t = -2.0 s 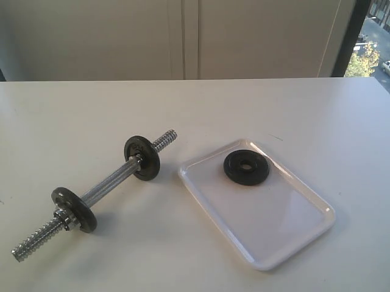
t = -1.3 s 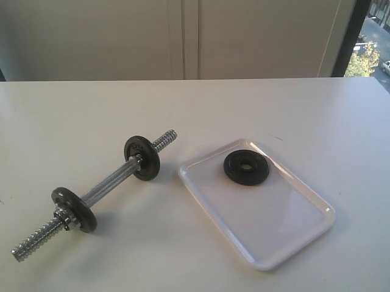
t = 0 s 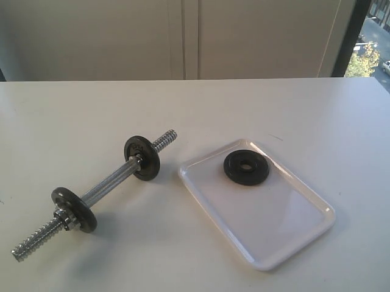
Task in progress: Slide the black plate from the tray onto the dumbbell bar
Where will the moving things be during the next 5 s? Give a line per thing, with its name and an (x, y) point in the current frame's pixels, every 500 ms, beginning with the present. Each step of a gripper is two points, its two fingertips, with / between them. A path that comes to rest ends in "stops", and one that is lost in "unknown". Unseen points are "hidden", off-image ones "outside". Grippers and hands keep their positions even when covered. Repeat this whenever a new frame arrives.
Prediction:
chrome dumbbell bar with plates: (107, 185) (107, 185) (107, 185) (107, 185) (107, 185) (107, 185) (107, 185) (106, 185) (106, 184) (106, 185) (99, 189)
robot's left gripper: outside (11, 123)/(13, 123) (94, 139)/(95, 140) (117, 152)/(132, 160) (108, 163)/(126, 172) (116, 170)/(133, 180) (120, 171)/(138, 180) (121, 176)/(138, 185) (124, 175)/(137, 181) (124, 177)/(137, 183) (119, 179)/(131, 186)

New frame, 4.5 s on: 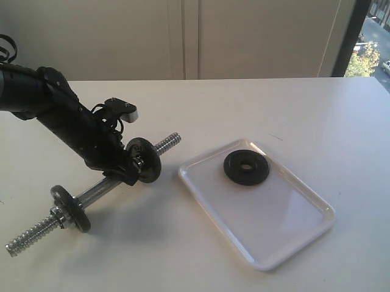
chrome dumbbell bar with plates: (106, 185) (99, 189) (97, 188) stops
robot's left gripper: (124, 177)/(137, 183) (119, 179)/(131, 186) (117, 172)/(129, 180) stops
robot's right gripper: outside outside outside outside outside (367, 104)/(367, 104) (237, 132)/(257, 120) (223, 164)/(252, 139) (228, 177)/(254, 150) (231, 181)/(257, 150) (232, 187)/(261, 158)

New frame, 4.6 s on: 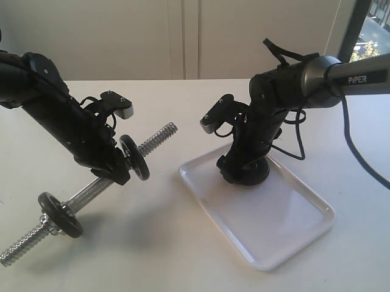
black weight plate: (246, 167) (243, 170) (240, 173) (237, 175) (235, 172) (227, 145) (213, 113) (191, 112) (192, 109) (210, 109) (212, 110)
robot's left gripper: (117, 172)/(129, 180) (117, 172)/(129, 180) (117, 172)/(129, 180) (117, 172)/(129, 180) (118, 172)/(129, 180) (119, 171)/(130, 179) (120, 171)/(131, 179) (124, 170)/(135, 177) stops
robot's right gripper: (231, 180)/(258, 149) (231, 190)/(261, 161) (222, 197)/(254, 173) (222, 198)/(253, 174) (224, 196)/(256, 174) (212, 119)/(237, 121) (198, 105)/(220, 117) (174, 107)/(197, 120) (173, 104)/(196, 116) (192, 98)/(214, 113) (198, 99)/(223, 112)

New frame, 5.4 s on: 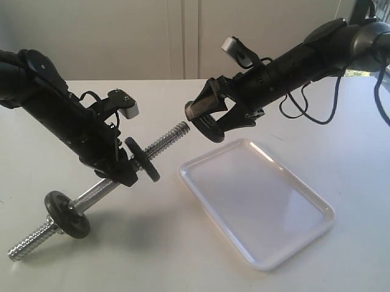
black weight plate: (205, 122) (208, 141) (210, 141) (212, 141) (214, 141) (199, 146) (202, 148) (198, 147) (197, 145) (190, 146) (169, 158)
chrome dumbbell bar with plates: (104, 187) (104, 192) (104, 191) (104, 191) (104, 190) (102, 190) (102, 190) (102, 190) (109, 186) (112, 185) (113, 185)
robot's left gripper: (127, 173)/(136, 182) (127, 180)/(135, 190) (127, 185)/(134, 195) (129, 184)/(133, 197) (130, 180)/(133, 193) (130, 182)/(133, 195) (129, 182)/(133, 195) (130, 182)/(133, 195) (135, 176)/(140, 188) (138, 174)/(144, 186) (139, 175)/(144, 187)
robot's right gripper: (188, 116)/(214, 128) (191, 136)/(216, 146) (184, 123)/(208, 135) (186, 117)/(209, 132) (199, 130)/(219, 149) (182, 135)/(202, 157) (187, 135)/(206, 158) (182, 134)/(201, 157) (184, 131)/(201, 156) (173, 135)/(192, 157) (150, 148)/(174, 167)

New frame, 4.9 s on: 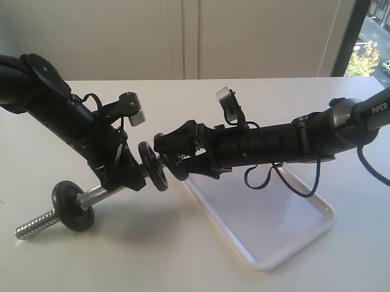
black weight plate: (171, 157) (161, 160) (159, 162) (160, 162) (161, 161) (160, 157) (161, 163) (164, 163) (166, 162) stops
robot's right gripper: (152, 148)/(175, 167) (138, 155)/(165, 172) (134, 160)/(165, 175) (133, 160)/(165, 174) (151, 137)/(180, 153) (195, 108)/(218, 130) (213, 93)/(228, 119) (213, 89)/(227, 115) (213, 89)/(227, 115) (213, 90)/(227, 114) (220, 89)/(232, 112)

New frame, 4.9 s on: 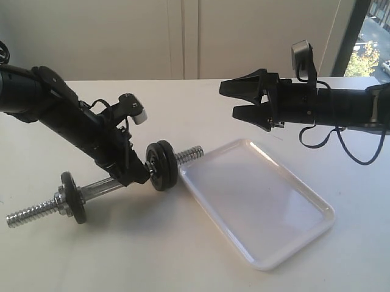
black weight plate: (167, 164) (168, 164) (166, 162) (165, 160) (161, 154) (158, 148) stops
chrome dumbbell bar with plates: (113, 183) (113, 184) (112, 181) (110, 179) (108, 171) (107, 164) stops
robot's left gripper: (141, 172)/(149, 183) (141, 172)/(150, 183) (139, 160)/(157, 179) (138, 157)/(156, 176) (138, 154)/(157, 173) (131, 131)/(132, 132) (127, 147)/(129, 148) (126, 144)/(128, 145) (127, 147)/(128, 149) stops
robot's right gripper: (219, 89)/(232, 112) (220, 89)/(232, 112) (220, 89)/(232, 112) (220, 89)/(232, 112) (220, 89)/(232, 112) (220, 89)/(232, 112) (225, 95)/(228, 99) (227, 74)/(227, 75) (227, 71)/(227, 71) stops

